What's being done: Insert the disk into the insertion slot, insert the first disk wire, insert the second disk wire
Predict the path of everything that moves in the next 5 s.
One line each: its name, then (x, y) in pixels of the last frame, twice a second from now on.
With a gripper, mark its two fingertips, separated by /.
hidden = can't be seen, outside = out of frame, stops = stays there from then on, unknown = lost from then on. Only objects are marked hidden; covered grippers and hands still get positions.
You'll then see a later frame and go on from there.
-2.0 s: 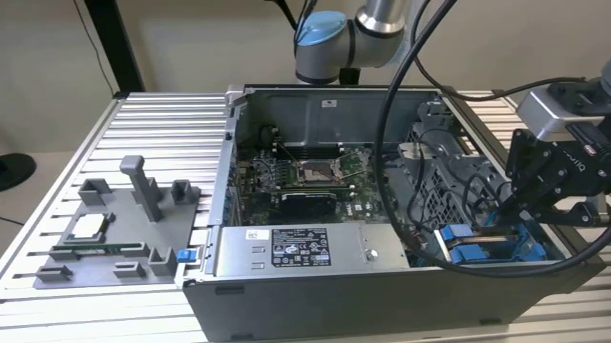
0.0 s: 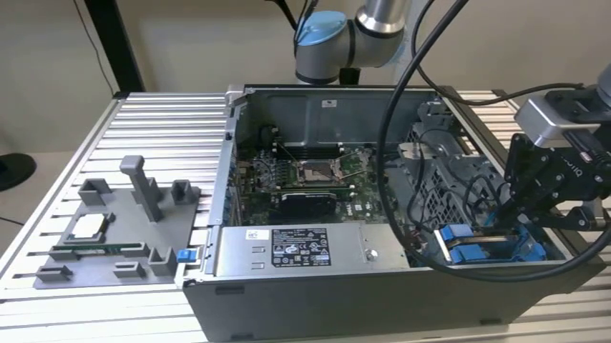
gripper: (507, 218)/(507, 218) (506, 218)/(506, 218) (505, 218)/(505, 218) (506, 219)/(506, 219) (504, 220)/(504, 220) (502, 223)/(502, 223) (492, 191)/(523, 249) (499, 180)/(532, 239) (504, 172)/(539, 231) (507, 167)/(543, 227) (507, 167)/(543, 227)

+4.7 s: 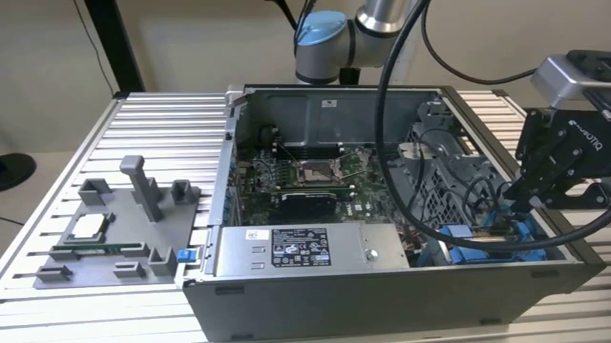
gripper: (507, 167)/(543, 227) (508, 167)/(544, 227) (510, 167)/(547, 227) (515, 167)/(552, 227) (517, 167)/(555, 227) (518, 167)/(556, 226) (521, 166)/(560, 226) (523, 166)/(562, 226) (522, 163)/(561, 222) (529, 163)/(568, 221) (527, 162)/(565, 220)

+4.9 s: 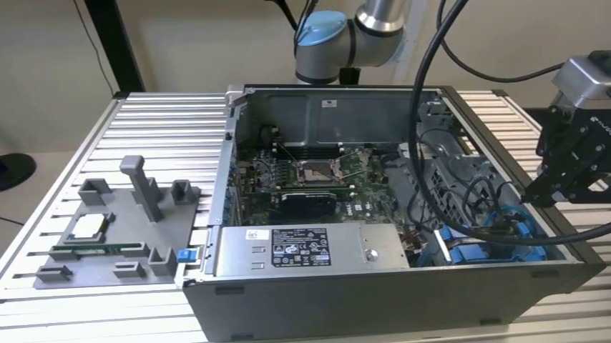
black disk cable: (498, 193) (498, 193) (498, 193) (498, 193) (498, 192) (498, 191) (498, 190) (497, 189) (496, 187) (493, 182) (491, 178)
gripper: (528, 163)/(567, 221) (523, 161)/(560, 218) (520, 159)/(555, 217) (519, 159)/(554, 217) (520, 157)/(555, 215) (522, 158)/(556, 217) (521, 156)/(553, 215) (527, 190)/(527, 190) (525, 189)/(525, 189) (524, 183)/(524, 183) (521, 176)/(521, 176)

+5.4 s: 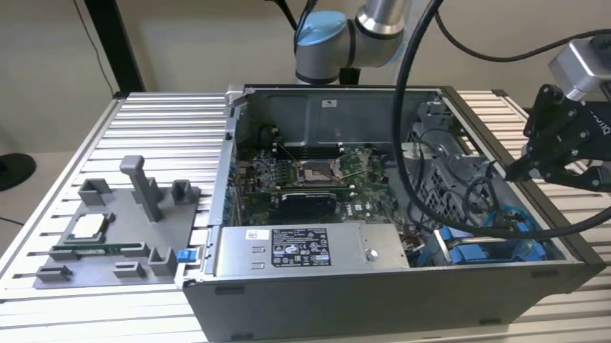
black disk cable: (489, 174) (484, 170) (481, 165) (478, 161) (474, 162) (471, 165) (470, 168) (470, 170) (470, 171) (472, 176) (472, 181)
gripper: (516, 172)/(516, 172) (510, 170)/(510, 170) (508, 164)/(508, 164) (506, 159)/(506, 159) (499, 160)/(499, 160) (495, 165)/(495, 165) (493, 171)/(493, 171) (493, 171)/(493, 171) (493, 174)/(493, 174) (495, 182)/(495, 182) (495, 189)/(495, 189)

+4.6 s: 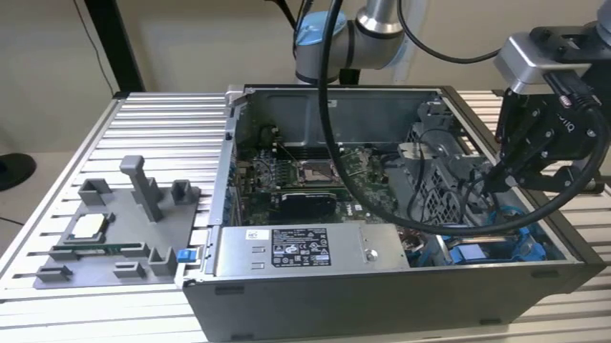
black disk cable: (473, 177) (472, 181) (472, 184) (472, 184) (471, 185) (470, 187) (469, 188) (468, 190) stops
gripper: (495, 183)/(495, 183) (495, 190)/(495, 190) (495, 194)/(495, 194) (495, 194)/(495, 194) (495, 196)/(495, 196) (492, 199)/(492, 199) (487, 199)/(487, 199) (485, 201)/(485, 201) (483, 204)/(483, 204) (484, 208)/(484, 208) (486, 210)/(486, 210)

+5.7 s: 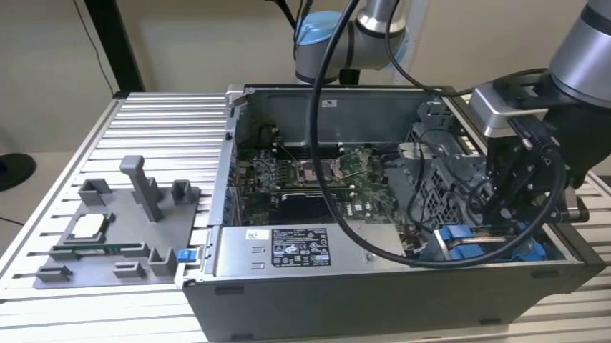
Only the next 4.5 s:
gripper: (494, 215)/(494, 215) (501, 216)/(501, 216) (499, 219)/(499, 219) (497, 221)/(497, 221) (498, 220)/(498, 220) (496, 219)/(496, 219) (493, 220)/(493, 220) (492, 220)/(492, 220) (479, 190)/(512, 247) (484, 181)/(520, 238)

